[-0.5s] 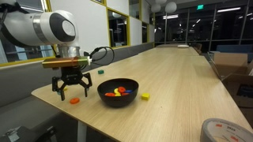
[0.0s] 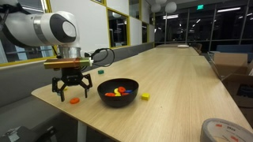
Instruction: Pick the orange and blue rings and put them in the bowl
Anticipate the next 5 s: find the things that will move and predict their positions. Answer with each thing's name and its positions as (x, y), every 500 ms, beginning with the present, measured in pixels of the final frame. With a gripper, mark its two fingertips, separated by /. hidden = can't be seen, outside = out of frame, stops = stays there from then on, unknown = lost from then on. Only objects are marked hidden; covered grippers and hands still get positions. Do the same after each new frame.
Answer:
orange ring: (75, 101) (75, 101) (75, 101) (75, 101) (79, 98) (85, 94) (92, 86) (103, 72) (114, 78) (124, 93) (123, 93)
gripper: (86, 97)/(64, 101) (85, 98)/(64, 102) (86, 98)/(65, 102) (87, 97)/(66, 101) (85, 99)/(72, 102) (84, 98)/(75, 100) (98, 85)/(90, 87) (107, 68)/(98, 70) (119, 71)/(109, 73) (133, 68)/(116, 71) (142, 52)/(119, 55)

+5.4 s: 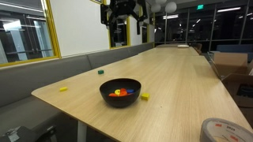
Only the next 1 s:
gripper: (139, 35)/(114, 38) (135, 28)/(110, 32) (133, 34)/(108, 35)

